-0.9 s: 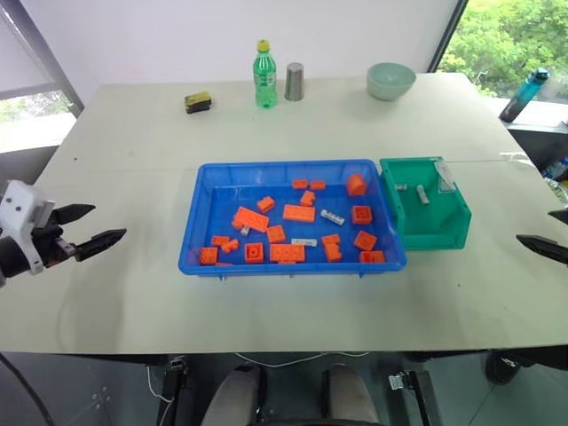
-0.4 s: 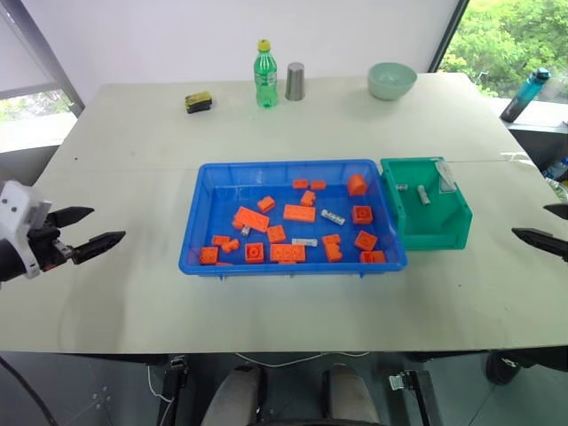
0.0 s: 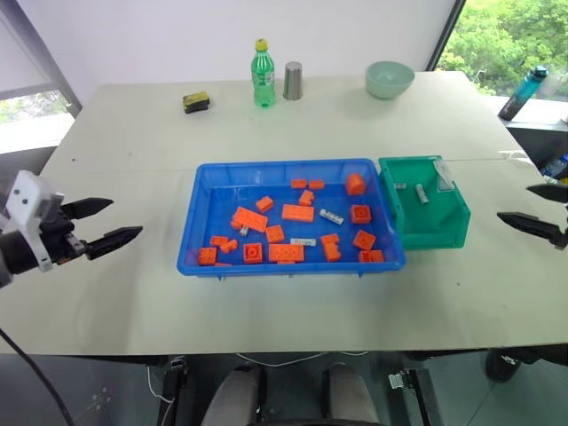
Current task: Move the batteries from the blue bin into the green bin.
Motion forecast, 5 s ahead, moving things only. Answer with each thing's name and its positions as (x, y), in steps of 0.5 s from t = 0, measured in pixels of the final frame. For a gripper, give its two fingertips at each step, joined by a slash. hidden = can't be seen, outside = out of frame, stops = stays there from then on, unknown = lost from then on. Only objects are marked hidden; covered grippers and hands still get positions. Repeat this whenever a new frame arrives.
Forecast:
silver battery: (246, 226) (242, 226) (238, 228) (235, 228) (230, 226) (225, 227) (225, 227) (225, 227) (301, 183) (414, 177) hidden
silver battery: (303, 241) (300, 241) (296, 241) (294, 241) (290, 242) (287, 242) (286, 242) (286, 242) (294, 241) stops
long orange brick: (250, 219) (247, 219) (242, 220) (239, 216) (228, 202) (207, 205) (204, 206) (204, 206) (213, 203) stops
small orange brick: (264, 204) (261, 203) (257, 204) hidden (243, 205) (234, 207) (233, 207) (233, 207) (242, 204) stops
left gripper: (114, 201)/(143, 228) (178, 201)/(192, 241) (184, 207)/(198, 246) (187, 205)/(201, 244) (189, 201)/(205, 240) (189, 198)/(206, 237) (188, 194)/(206, 232) (188, 190)/(206, 229) (205, 195)/(222, 232) (213, 189)/(229, 226) (215, 187)/(231, 225)
right gripper: (526, 188)/(496, 214) (327, 162)/(312, 197) (263, 203)/(250, 232) (245, 209)/(236, 228) (235, 201)/(229, 215) (229, 207)/(218, 227) (227, 217)/(216, 237) (227, 221)/(218, 236) (301, 182)/(292, 192) (400, 179)/(389, 191) (348, 195)/(342, 223)

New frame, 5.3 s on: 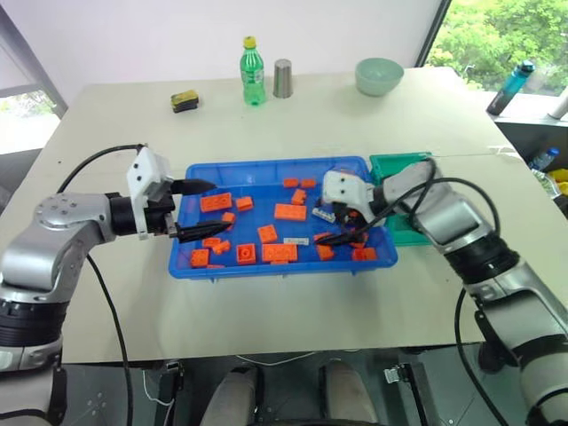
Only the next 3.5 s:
silver battery: (296, 241) (296, 243) (359, 181) (391, 184) (411, 208) hidden hidden (411, 205)
silver battery: (324, 215) hidden (328, 217) (328, 217) (328, 217) (325, 219) (387, 190) (435, 169)
right gripper: (317, 205)/(314, 242) (300, 234)/(301, 250) (364, 179)/(358, 188) (362, 171)/(351, 185) (339, 179)/(324, 200) (324, 209)/(316, 220) (383, 190)/(372, 199) (428, 171)/(414, 180)

